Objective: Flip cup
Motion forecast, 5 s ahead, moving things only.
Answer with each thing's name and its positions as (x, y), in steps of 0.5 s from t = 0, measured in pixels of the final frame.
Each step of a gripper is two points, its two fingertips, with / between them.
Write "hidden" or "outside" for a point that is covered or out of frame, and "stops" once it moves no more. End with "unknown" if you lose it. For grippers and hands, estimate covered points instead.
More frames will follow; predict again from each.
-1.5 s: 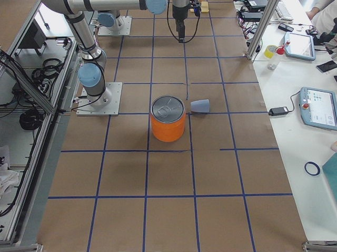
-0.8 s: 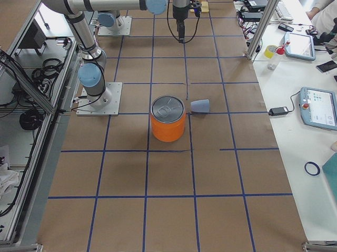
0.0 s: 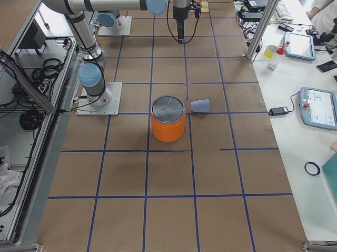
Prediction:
robot's right gripper: (180, 33)/(180, 43) (187, 39)/(187, 50) (206, 65)/(207, 76) (210, 84)/(212, 95) (209, 94)/(211, 105) (207, 97)/(209, 108) (206, 98)/(207, 109) (205, 100)/(206, 111) (204, 102)/(205, 112) (203, 105)/(204, 111) (202, 106)/(203, 109)

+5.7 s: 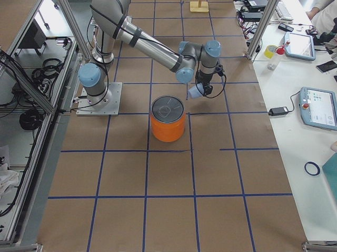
light blue cup: (197, 91) (196, 78) (194, 65) (193, 52) (191, 50) (189, 49) stops
robot's right gripper: (200, 91)/(202, 94) (197, 69)/(200, 71) (194, 60)/(198, 61) (191, 52)/(195, 52) (186, 46)/(190, 46) (185, 47)/(188, 46) (186, 47)/(189, 46) (186, 47)/(189, 47) (183, 48)/(189, 47) (181, 46)/(191, 46) (182, 45)/(192, 45)

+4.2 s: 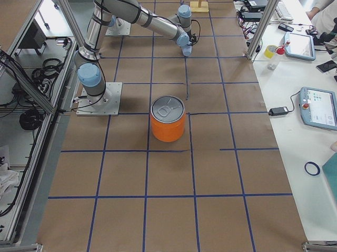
light blue cup: (186, 48) (187, 48) (187, 47) (187, 47) (187, 47) (187, 47) (188, 46) (194, 38) (199, 31) (206, 14) (207, 12)
robot's left gripper: outside outside (184, 2)/(184, 4) (187, 16)/(188, 15) (190, 25)/(192, 23) (190, 34)/(192, 32) (188, 43)/(189, 41) (189, 44)/(189, 43) (199, 32)/(199, 32) (207, 15)/(207, 16) (206, 16)/(206, 16)
robot's right gripper: (182, 47)/(190, 46) (181, 46)/(191, 46) (182, 43)/(194, 43) (184, 41)/(196, 43) (183, 37)/(196, 42) (178, 33)/(191, 39) (174, 33)/(185, 42) (171, 33)/(181, 42) (170, 32)/(179, 41) (170, 31)/(178, 41) (172, 29)/(176, 39)

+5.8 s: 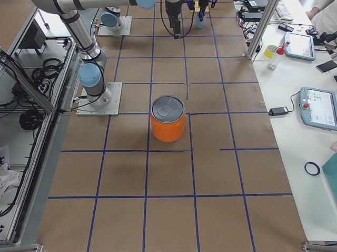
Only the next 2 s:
robot's left gripper: (202, 20)/(201, 22) (203, 9)/(201, 16) outside outside outside

